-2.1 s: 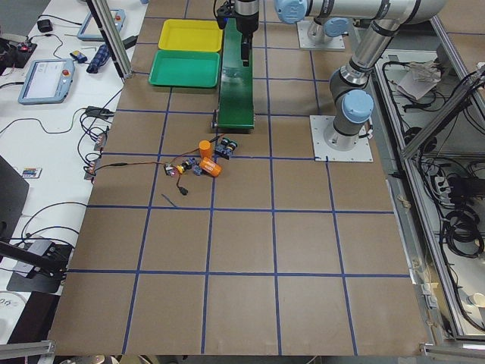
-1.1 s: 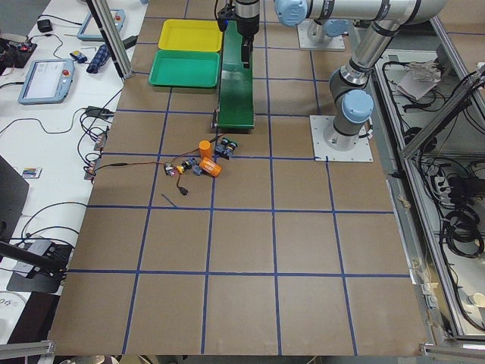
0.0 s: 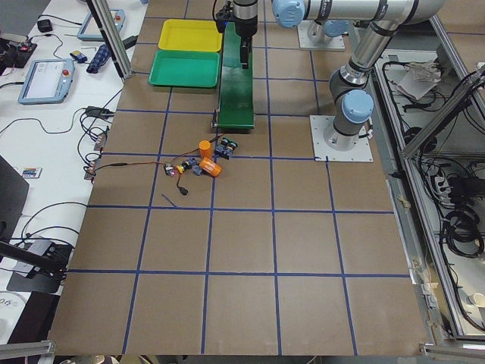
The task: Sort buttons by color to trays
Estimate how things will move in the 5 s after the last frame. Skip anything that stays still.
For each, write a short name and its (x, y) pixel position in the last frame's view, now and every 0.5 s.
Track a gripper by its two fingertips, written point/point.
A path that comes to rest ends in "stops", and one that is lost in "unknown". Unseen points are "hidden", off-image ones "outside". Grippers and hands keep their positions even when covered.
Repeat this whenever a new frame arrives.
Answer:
plain orange cylinder: (205, 149) (205, 149) (205, 149) (205, 149) (205, 149) (205, 149) (205, 149) (204, 148) (203, 147) (215, 128) (229, 106)
robot's left gripper: (246, 69)/(248, 54) (245, 72)/(247, 56) (230, 91)/(231, 74) (208, 118)/(209, 101) (200, 142)/(202, 125) (198, 152)/(202, 135) (200, 156)/(204, 140) (202, 154)/(204, 145) (199, 145)/(202, 136) (213, 111)/(216, 103) (226, 105)/(228, 97)

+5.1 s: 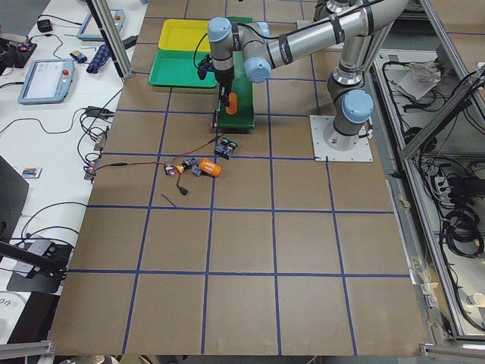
plain orange cylinder: (231, 103) (233, 103) (234, 103) (235, 103) (235, 100) (235, 98) (235, 95) (235, 92) (235, 89) (235, 87) (235, 84)
orange cylinder with white print: (210, 167) (210, 167) (210, 167) (210, 167) (210, 167) (210, 167) (210, 167) (210, 167) (210, 168) (215, 148) (219, 128)
robot's left gripper: (227, 106)/(229, 98) (231, 109)/(233, 101) (231, 110)/(234, 99) (226, 102)/(230, 86) (217, 126)/(222, 108) (212, 155)/(221, 138) (210, 171)/(220, 154) (208, 178)/(218, 162) (210, 179)/(217, 167) (211, 171)/(216, 162) (214, 140)/(217, 130)

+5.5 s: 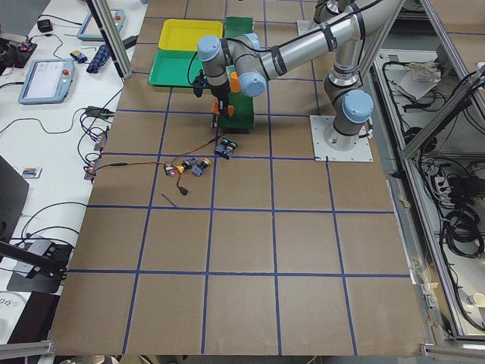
plain orange cylinder: (235, 82) (235, 80) (235, 77) (236, 75) hidden (236, 69) (236, 67) (236, 65) (236, 63) (236, 61) (236, 59)
orange cylinder with white print: (223, 109) (227, 109) (230, 110) (234, 110) (233, 107) hidden hidden hidden (234, 96) (234, 94) (234, 92)
robot's left gripper: (226, 118)/(226, 109) (237, 117)/(237, 109) (240, 119)/(240, 109) (229, 116)/(230, 100) (201, 128)/(202, 111) (191, 155)/(189, 138) (191, 163)/(189, 147) (194, 168)/(193, 155) (190, 169)/(189, 156) (187, 172)/(186, 159) (187, 171)/(187, 164)

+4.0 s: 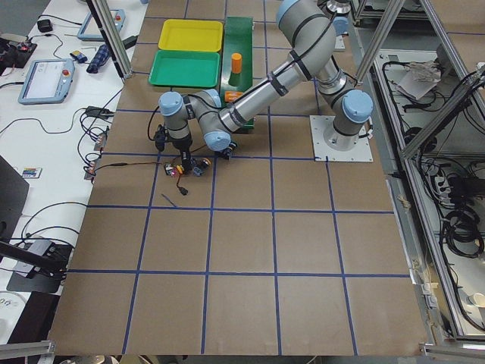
plain orange cylinder: (236, 63) (236, 61) (236, 59) hidden hidden hidden hidden (236, 49) (237, 47) (237, 45) (237, 43)
orange cylinder with white print: (234, 96) (234, 94) (234, 92) (234, 90) (234, 88) (234, 86) (235, 83) (235, 81) (235, 79) (235, 77) (235, 75)
yellow push button: (186, 165) (185, 165) (185, 165) (196, 148) (209, 127) (222, 109) (228, 111) (234, 113) hidden hidden hidden
robot's left gripper: (191, 169)/(189, 156) (187, 171)/(186, 158) (187, 171)/(187, 163) (187, 164)/(187, 159) (200, 128)/(201, 122) (226, 113)/(227, 108) (234, 116)/(236, 110) (235, 118)/(237, 111) (230, 116)/(234, 100) (213, 132)/(215, 114) (207, 160)/(206, 142)

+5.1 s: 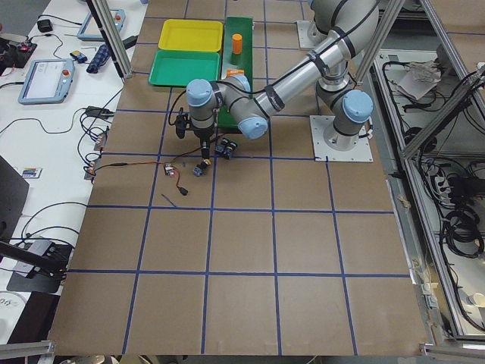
plain orange cylinder: (237, 43) (237, 41) (237, 39) (237, 37) (237, 35) (237, 33) (237, 32) (237, 30) (237, 28) stops
orange cylinder with white print: (235, 74) (235, 72) (235, 70) (235, 67) (235, 65) (235, 64) hidden hidden hidden hidden (236, 52)
yellow push button: hidden hidden (236, 102) (236, 100) (236, 97) (236, 95) (236, 92) (236, 90) (236, 87) (236, 85) hidden
yellow push button: (201, 168) (201, 168) (201, 166) (209, 142) (216, 117) (222, 103) (227, 107) (232, 110) (233, 110) (233, 107) (233, 105)
robot's left gripper: (207, 162)/(205, 144) (205, 173)/(203, 156) (205, 175)/(203, 163) (202, 165)/(201, 158) (209, 126)/(210, 119) (225, 108)/(227, 101) (231, 113)/(233, 107) (234, 117)/(236, 110) (231, 116)/(236, 101) (217, 123)/(221, 106) (212, 143)/(209, 126)

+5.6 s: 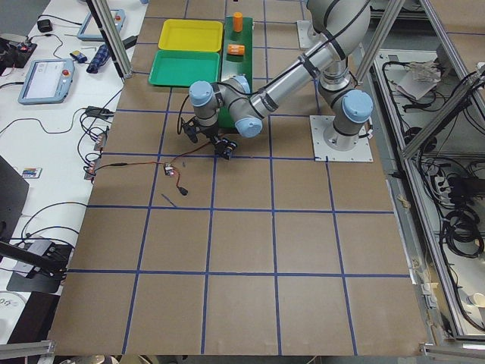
plain orange cylinder: (238, 21) (238, 19) (238, 18) (238, 16) (238, 14) (238, 12) (238, 11) (238, 10) (237, 13) stops
orange cylinder with white print: (236, 49) (236, 47) (236, 45) (236, 43) (236, 41) (236, 40) (236, 38) (236, 36) (236, 34) stops
green push button: (222, 146) (222, 146) (222, 146) (222, 147) (221, 147) (219, 142) (216, 129) (215, 117) (225, 114) (233, 112) (233, 112)
robot's left gripper: (219, 152)/(210, 137) (220, 154)/(210, 141) (220, 155)/(210, 142) (227, 155)/(217, 142) (223, 156)/(216, 146) (215, 157)/(212, 150) (203, 147)/(202, 139) (214, 118)/(216, 110) (222, 115)/(225, 108) (226, 117)/(230, 110) (222, 117)/(230, 103)
robot's right gripper: (235, 2)/outside (235, 2)/outside (235, 2)/outside (235, 2)/outside (238, 1)/outside (238, 2)/outside (237, 0)/outside (238, 6)/outside (235, 18)/(234, 8) (225, 45)/(224, 35) (228, 60)/(227, 49)

